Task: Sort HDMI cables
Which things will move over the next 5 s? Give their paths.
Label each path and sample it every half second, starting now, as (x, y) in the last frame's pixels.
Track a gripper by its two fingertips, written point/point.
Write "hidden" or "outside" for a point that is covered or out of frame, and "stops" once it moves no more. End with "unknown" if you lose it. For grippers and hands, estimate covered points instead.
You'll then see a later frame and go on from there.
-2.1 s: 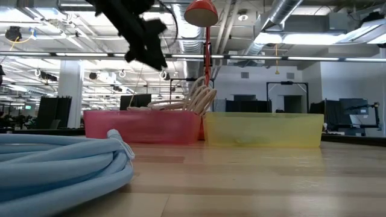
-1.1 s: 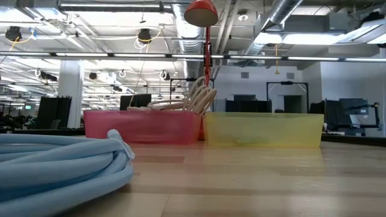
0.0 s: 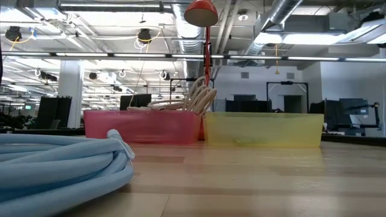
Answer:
coiled light blue cable: (58, 171) (58, 171) (58, 171) (58, 171) (62, 176) (102, 129) (167, 50) (207, 3) (218, 14) (245, 40) (262, 75)
robot's right gripper: outside (138, 28)/(175, 51) (71, 80)/(134, 109) (90, 111)/(137, 128) (99, 179)/(138, 185) (181, 111)/(185, 112) (216, 19)/(218, 20) (221, 7)/(222, 8) (226, 11)/(227, 11) (258, 37)/(259, 37) (275, 69)/(276, 69)

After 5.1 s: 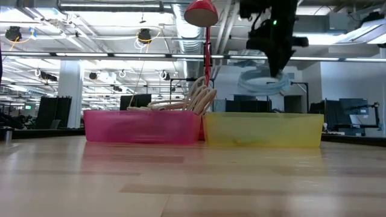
coiled light blue cable: (264, 82) (264, 105) (263, 122) (263, 131) stops
robot's right gripper: (273, 75)/(274, 75) (270, 101)/(271, 101) (276, 117)/(279, 117) (260, 103)/(269, 103) (234, 56)/(238, 58) (233, 28)/(234, 28) outside outside outside outside outside

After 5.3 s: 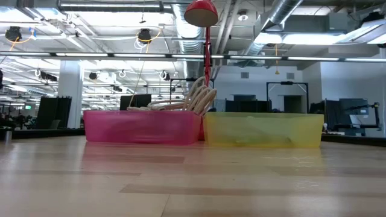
robot's left gripper: outside outside outside outside outside outside outside outside (98, 19)/(98, 19) (98, 20)/(98, 20) (101, 37)/(100, 37)
robot's right gripper: outside outside outside outside outside outside outside outside (319, 11)/(319, 11) (312, 27)/(312, 27) (308, 47)/(308, 47)

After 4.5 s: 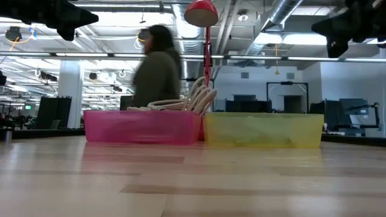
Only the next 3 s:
robot's left gripper: (98, 20)/(98, 20) (101, 37)/(100, 37) (104, 54)/(104, 54) (105, 67)/(105, 67) (105, 68)/(105, 68) (106, 85)/(105, 85) (105, 89)/(105, 89)
robot's right gripper: (312, 27)/(312, 27) (308, 47)/(308, 47) (309, 48)/(309, 48) (308, 50)/(308, 50) (305, 60)/(305, 60) (303, 68)/(303, 68) (303, 69)/(303, 69)

